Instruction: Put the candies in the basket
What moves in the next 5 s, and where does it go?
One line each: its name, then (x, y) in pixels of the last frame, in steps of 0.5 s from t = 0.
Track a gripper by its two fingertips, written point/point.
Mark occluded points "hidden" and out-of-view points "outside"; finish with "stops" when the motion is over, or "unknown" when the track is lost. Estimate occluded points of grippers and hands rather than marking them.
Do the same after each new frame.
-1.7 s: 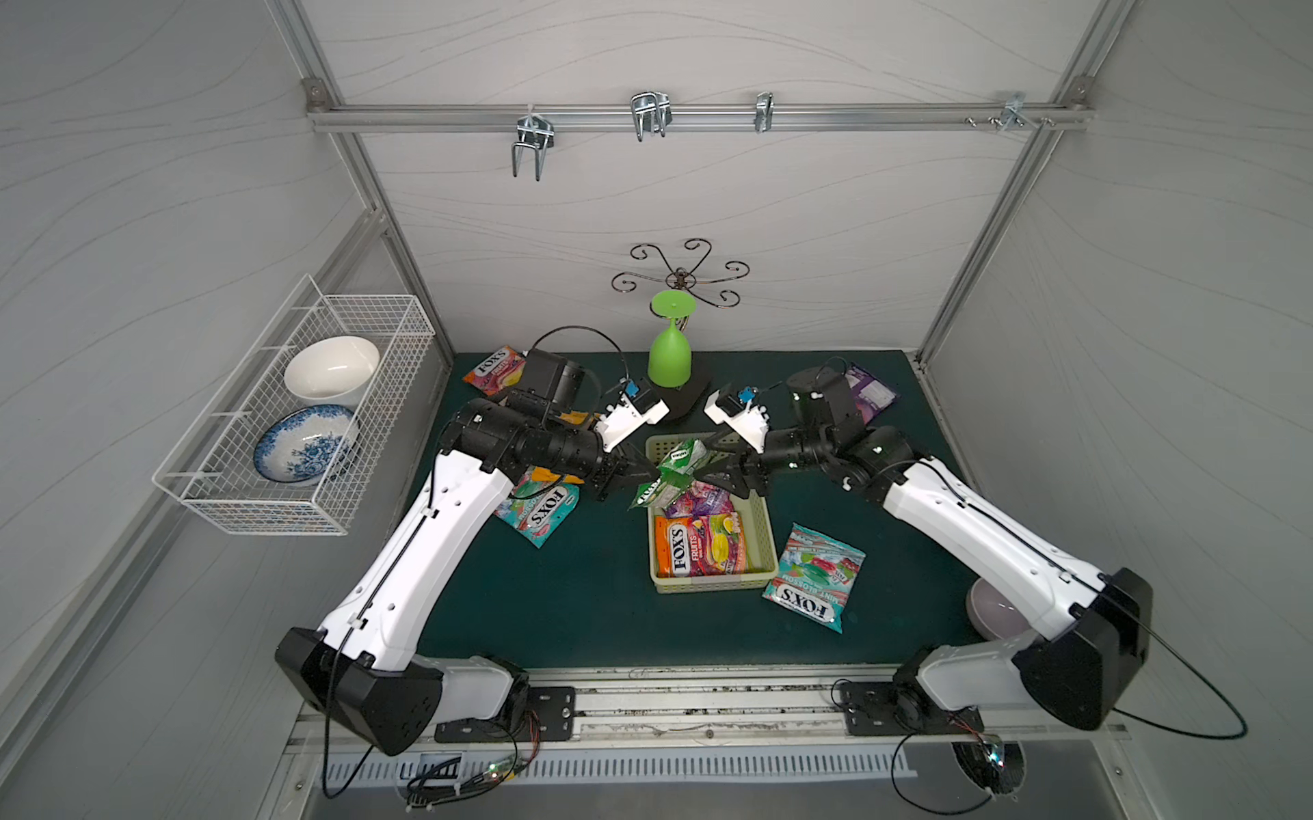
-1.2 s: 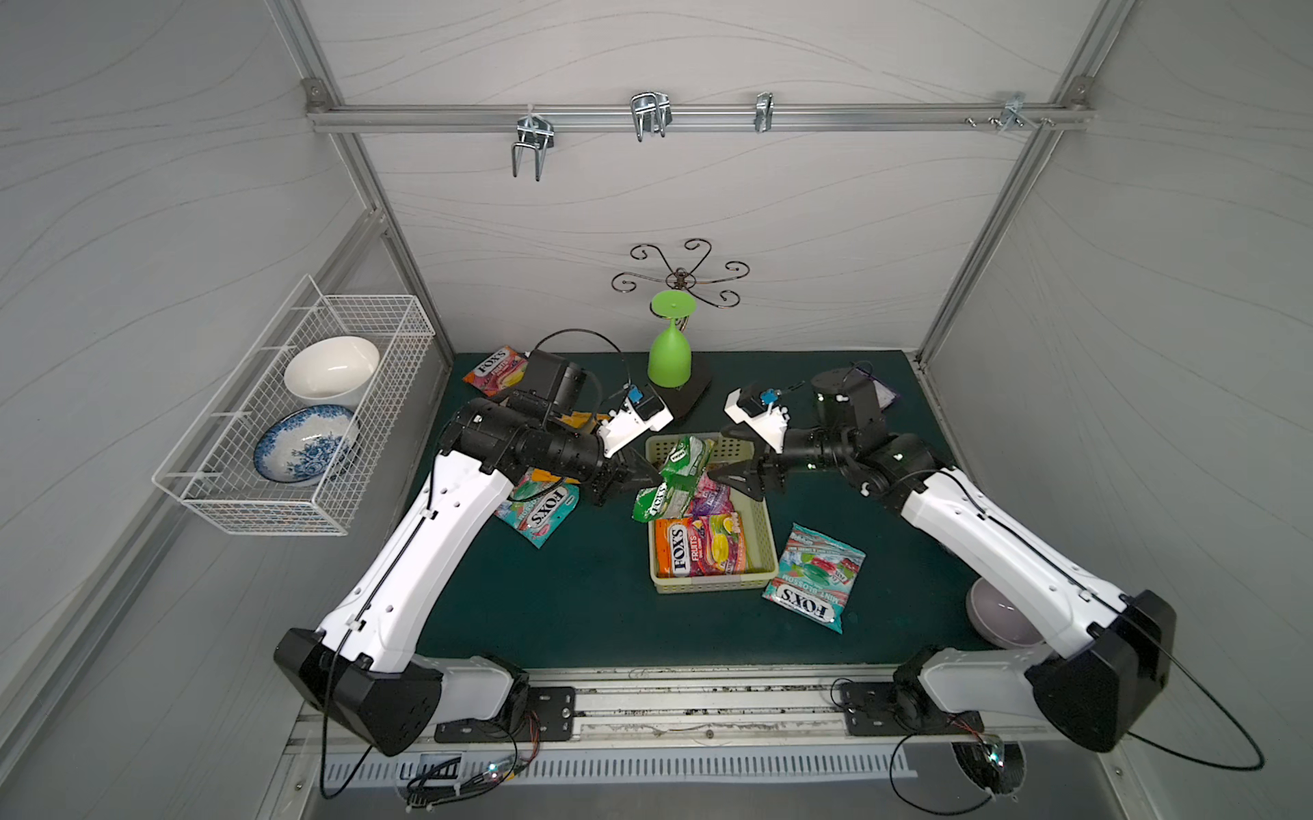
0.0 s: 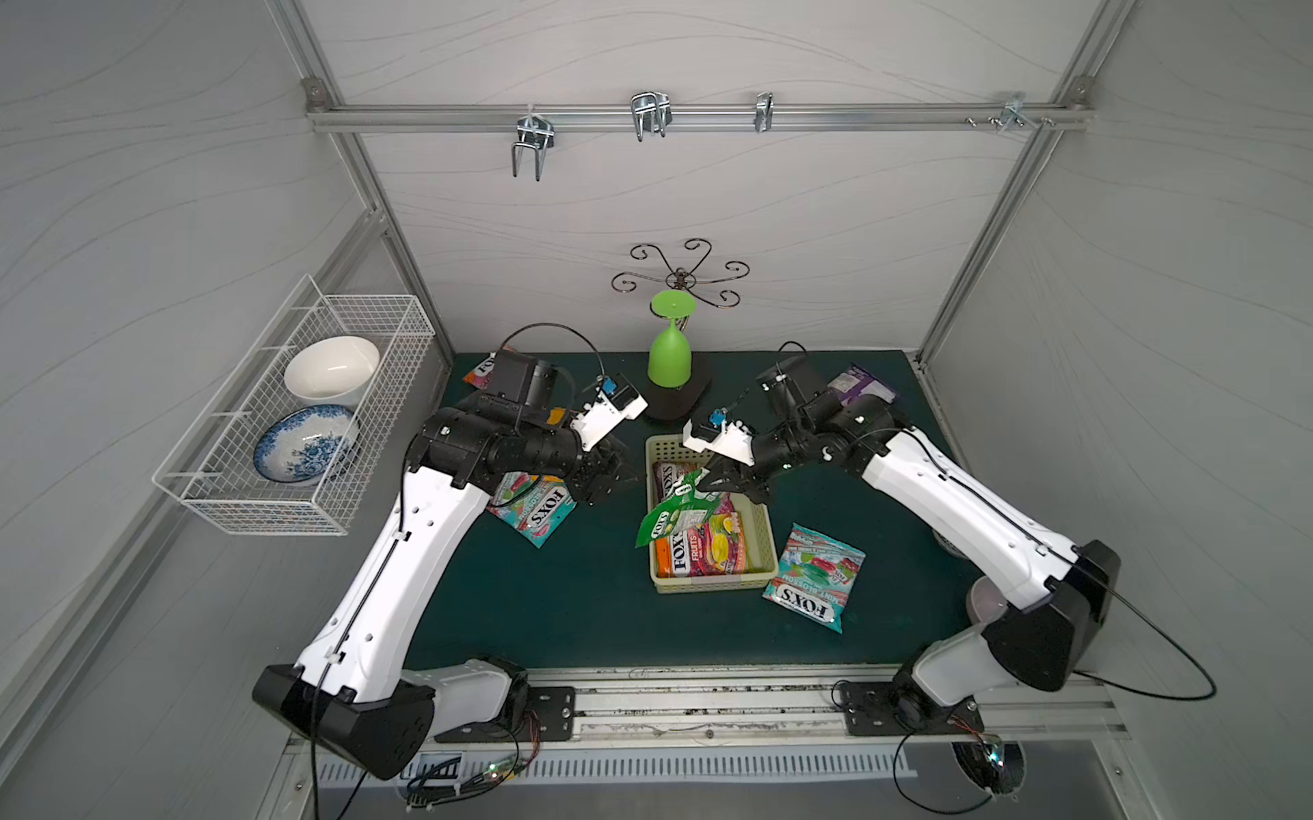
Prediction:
green candy bag: (677, 506) (704, 539) stops
left gripper: (634, 471)/(624, 490) (605, 449)/(601, 465) (598, 439)/(595, 456) (593, 437)/(591, 453) (589, 437)/(587, 453) (571, 443)/(569, 461) (554, 458)/(555, 477) (538, 482)/(544, 502) (523, 497)/(532, 516) (517, 499)/(528, 515) (514, 502)/(521, 513)
right gripper: (697, 484)/(702, 480) (718, 510)/(724, 512) (706, 518)/(715, 522) (692, 526)/(714, 536) (708, 506)/(730, 519) (695, 526)/(718, 541) (702, 524)/(723, 542) (755, 492)/(768, 515) (811, 475)/(817, 503) stops

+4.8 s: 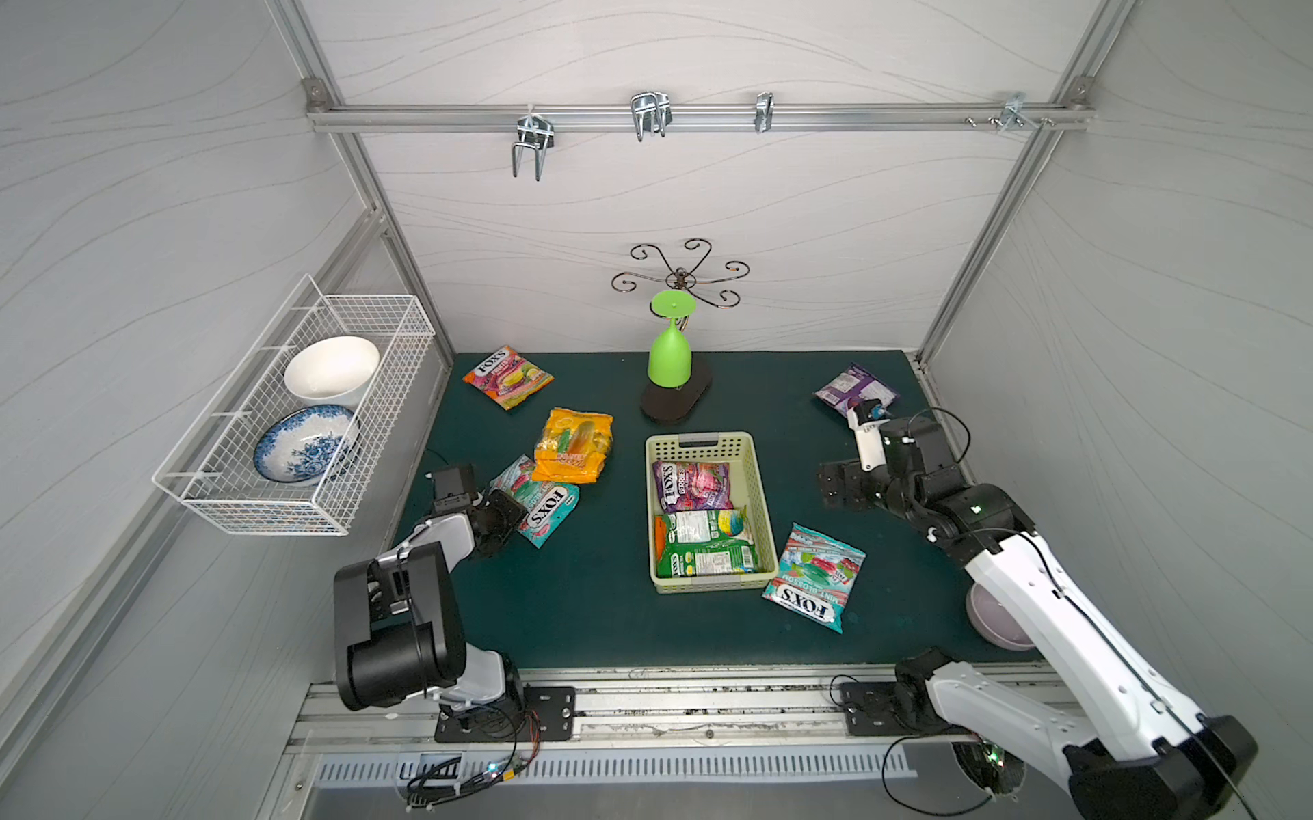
teal Fox's candy bag: (535, 500) (535, 498) (530, 496) (522, 475) (533, 449) (597, 433) (634, 463) (667, 469) (693, 474) stops
left gripper: (515, 500)/(525, 515) (513, 504)/(517, 510) (509, 495)/(513, 501) (505, 465)/(509, 471) (520, 438)/(522, 445) (599, 424)/(599, 430) (636, 453)/(632, 459) (656, 469)/(650, 474) (683, 469)/(675, 474) (691, 473)/(682, 477) (696, 478)/(686, 481)
right gripper: (819, 471)/(823, 502) (821, 471)/(825, 502) (819, 471)/(823, 502) (817, 471)/(821, 502) (807, 473)/(813, 502) (790, 480)/(804, 508) (792, 486)/(808, 515) (806, 492)/(823, 521) stops

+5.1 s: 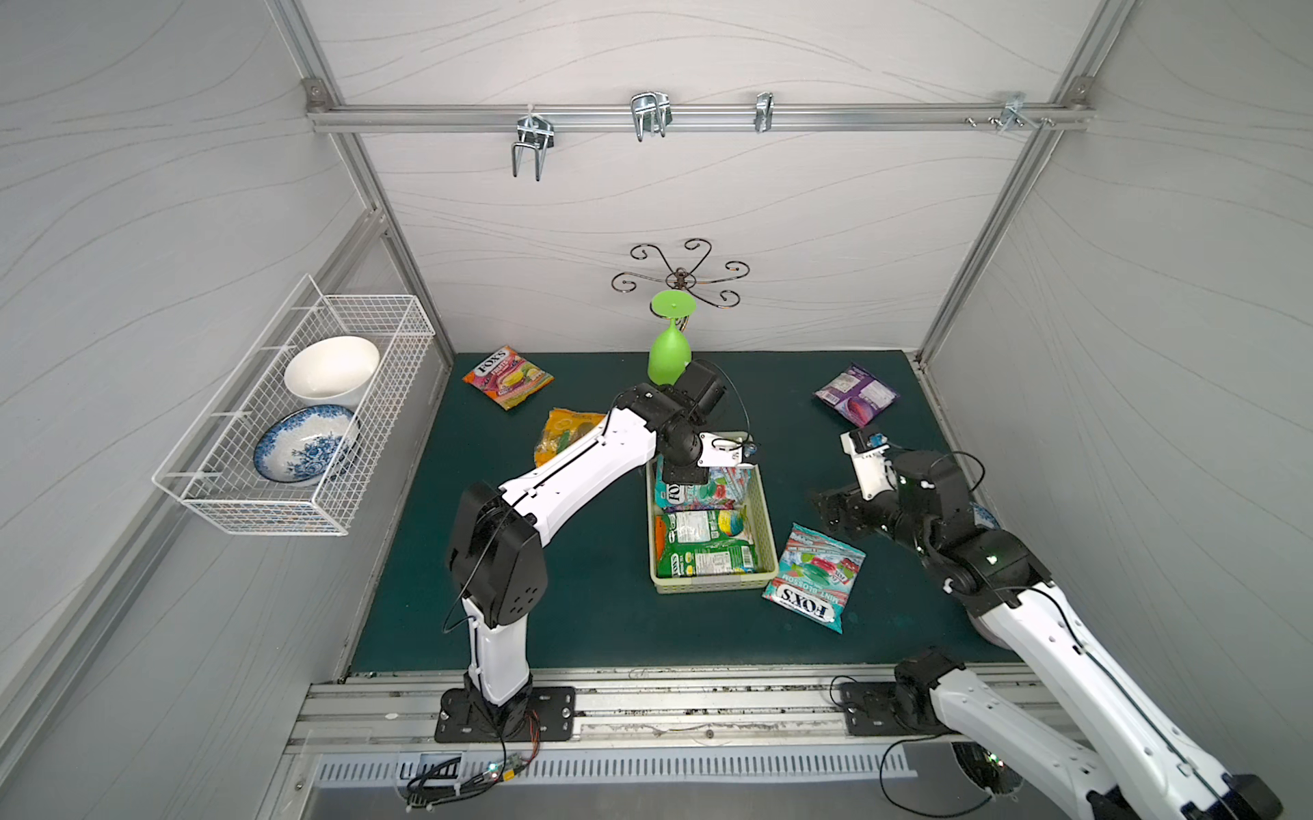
left gripper: (697, 480)/(687, 482) (705, 470)/(674, 472) (713, 476)/(679, 481) (718, 485)/(685, 496) (717, 481)/(685, 492) (708, 464)/(681, 478) (679, 451)/(656, 472) (645, 453)/(627, 477) (619, 450)/(608, 474) (609, 441)/(602, 464) (605, 439)/(599, 461)
right gripper: (812, 500)/(829, 529) (812, 500)/(829, 529) (810, 498)/(829, 529) (811, 498)/(829, 528) (811, 497)/(827, 526) (808, 492)/(821, 521) (823, 505)/(834, 531) (835, 531)/(839, 555) (837, 557)/(834, 580) stops

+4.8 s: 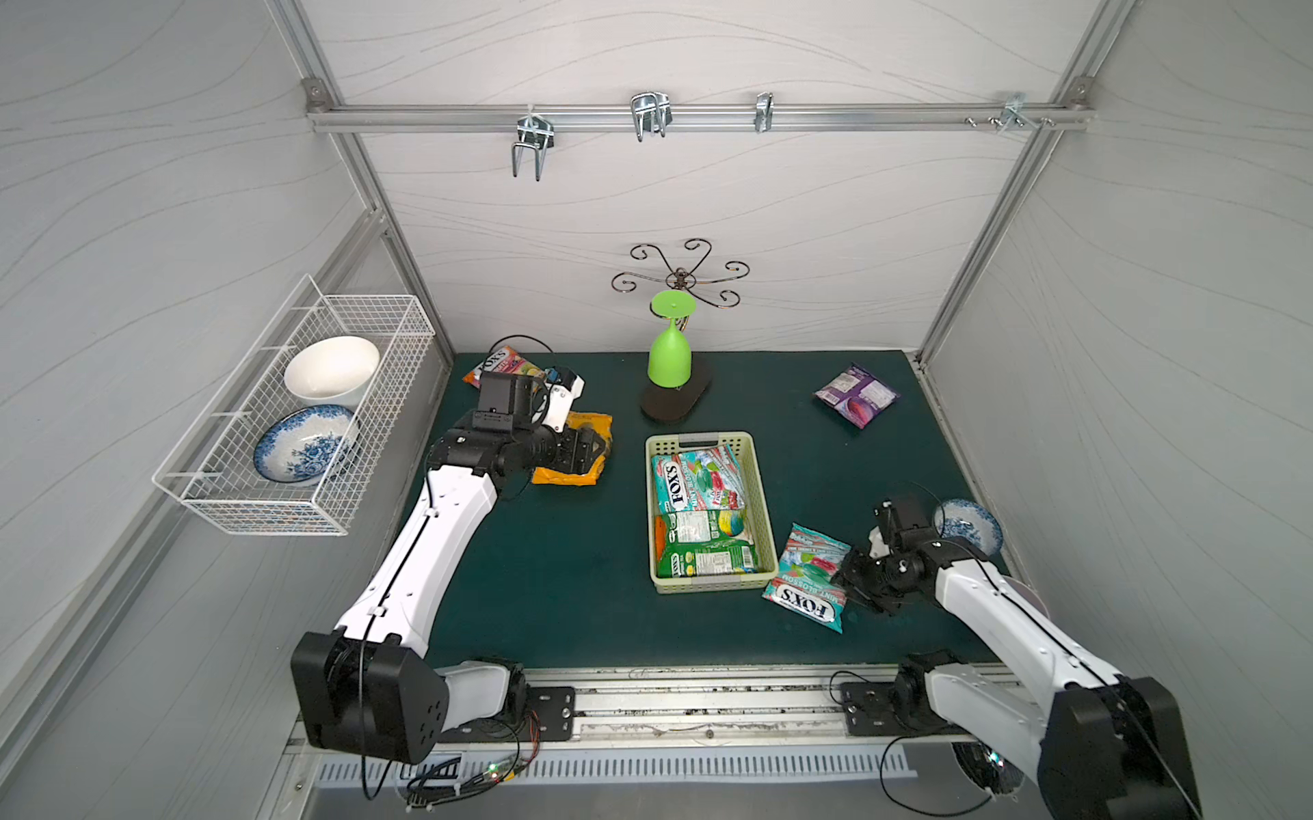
teal Fox's candy bag: (814, 576) (810, 570) (829, 528) (847, 486) (786, 497) (735, 528) (717, 539) stops
right gripper: (841, 566)/(837, 582) (839, 566)/(839, 574) (851, 529)/(851, 537) (864, 492)/(864, 500) (810, 501)/(812, 508) (761, 520)/(767, 526) (736, 524)/(743, 528) (719, 526)/(727, 530) (709, 525)/(728, 533) (701, 522)/(725, 533) (709, 499)/(732, 514)

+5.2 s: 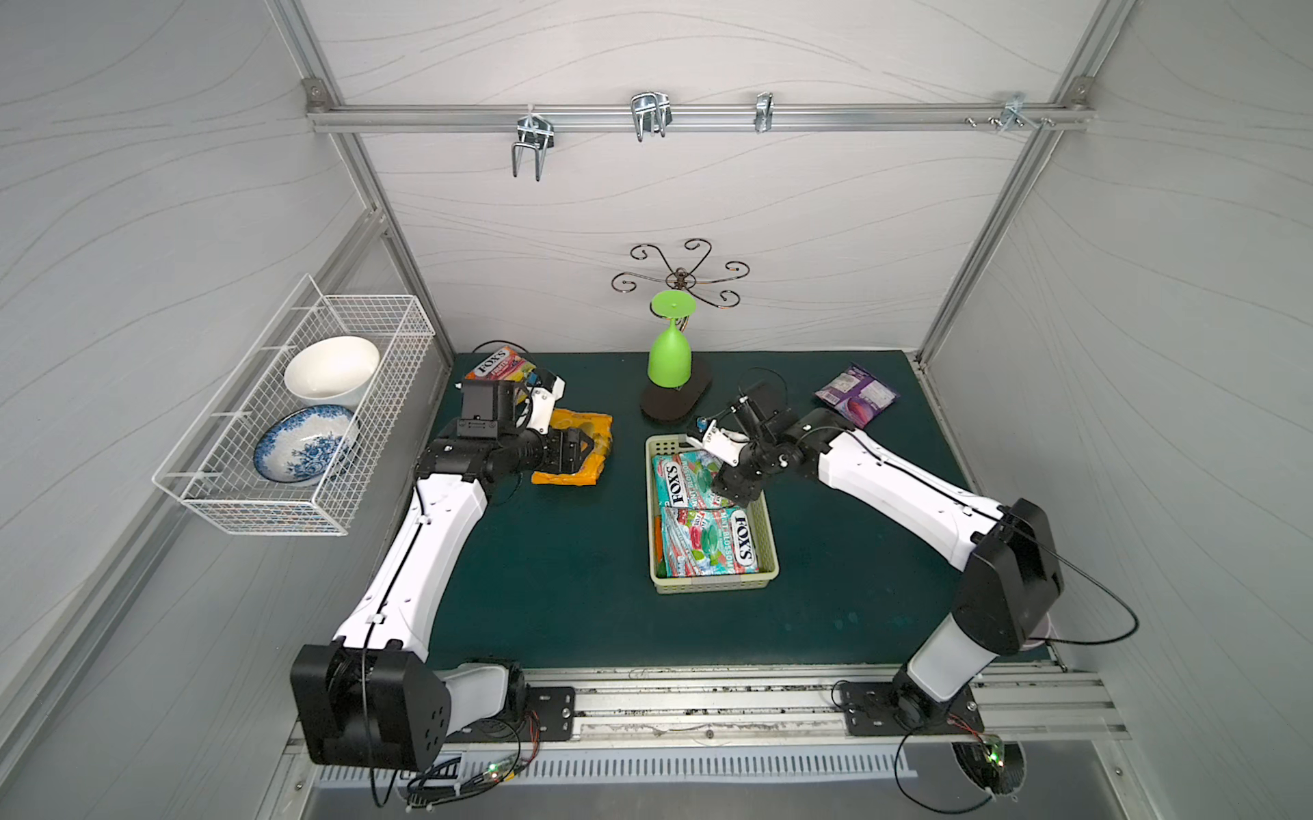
purple candy bag: (856, 396) (856, 396) (856, 396) (856, 396) (855, 396) (853, 395) (850, 397) (842, 397) (822, 394) (787, 414) (751, 443)
right gripper: (714, 488)/(736, 504) (767, 426)/(782, 453) (829, 392)/(849, 418) (849, 387)/(871, 419) (858, 394)/(873, 419) (860, 398)/(867, 412) (862, 401)/(866, 407) (858, 394)/(862, 401) (839, 389)/(842, 395) (803, 409)/(805, 416) (765, 439)/(767, 445)

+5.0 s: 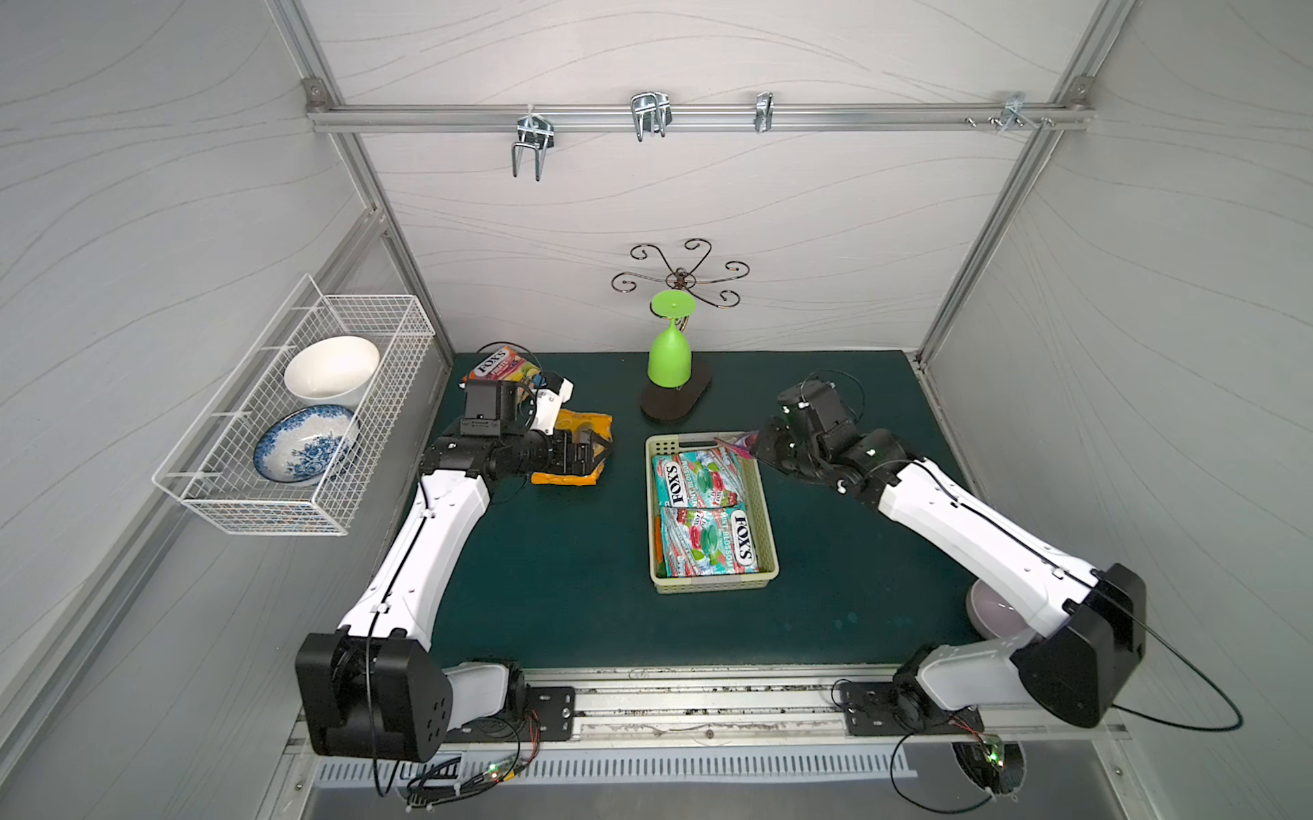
purple candy bag: (751, 443) (725, 450) (707, 457) (698, 461) (694, 470) stops
left gripper: (609, 439)/(605, 461) (609, 439)/(605, 461) (609, 439)/(605, 461) (609, 439)/(605, 461) (609, 439)/(605, 461) (609, 439)/(604, 461) (605, 440)/(601, 461) (599, 442)/(595, 462) (593, 441)/(590, 463) (582, 434)/(580, 456) (572, 424)/(570, 447)
right gripper: (765, 439)/(767, 445) (728, 444)/(730, 451) (698, 448)/(700, 456) (678, 450)/(682, 458) (671, 446)/(677, 460) (672, 451)/(683, 474) (662, 471)/(677, 497) (668, 466)/(682, 494) (710, 450)/(720, 481) (775, 448)/(780, 481) (808, 457)/(810, 490)

